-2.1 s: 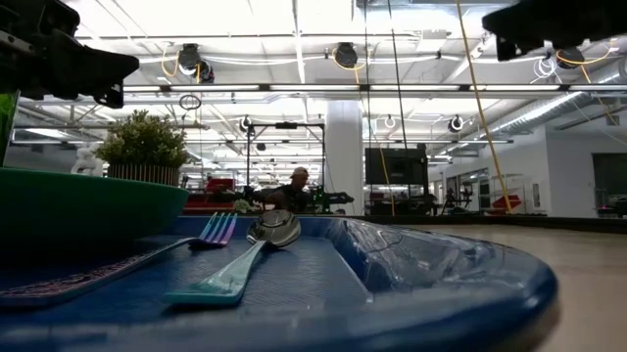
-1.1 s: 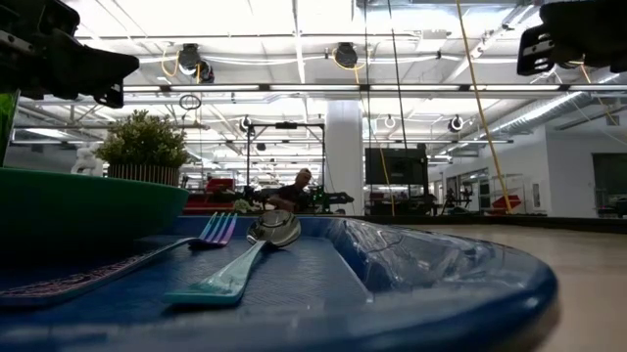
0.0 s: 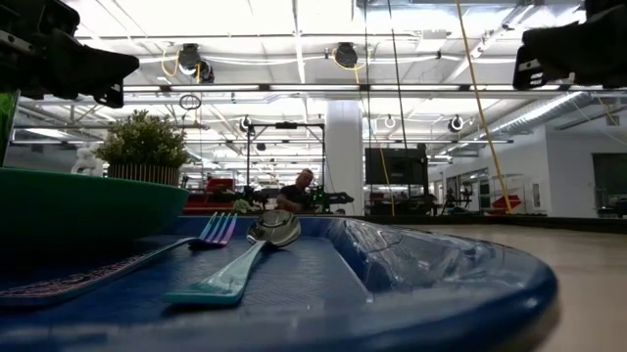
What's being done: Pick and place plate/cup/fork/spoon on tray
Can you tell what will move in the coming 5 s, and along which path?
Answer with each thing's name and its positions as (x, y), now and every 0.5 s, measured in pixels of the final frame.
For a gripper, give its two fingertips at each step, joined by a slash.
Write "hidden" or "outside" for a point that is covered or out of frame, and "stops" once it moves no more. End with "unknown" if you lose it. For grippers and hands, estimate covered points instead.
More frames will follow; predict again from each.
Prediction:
right gripper: (524, 34)/(523, 39) (513, 48)/(513, 53) (500, 65)/(500, 68) (494, 70)/(494, 74) (489, 76)/(489, 80) (485, 81)/(485, 85) (489, 78)/(489, 83) (495, 74)/(495, 79) stops

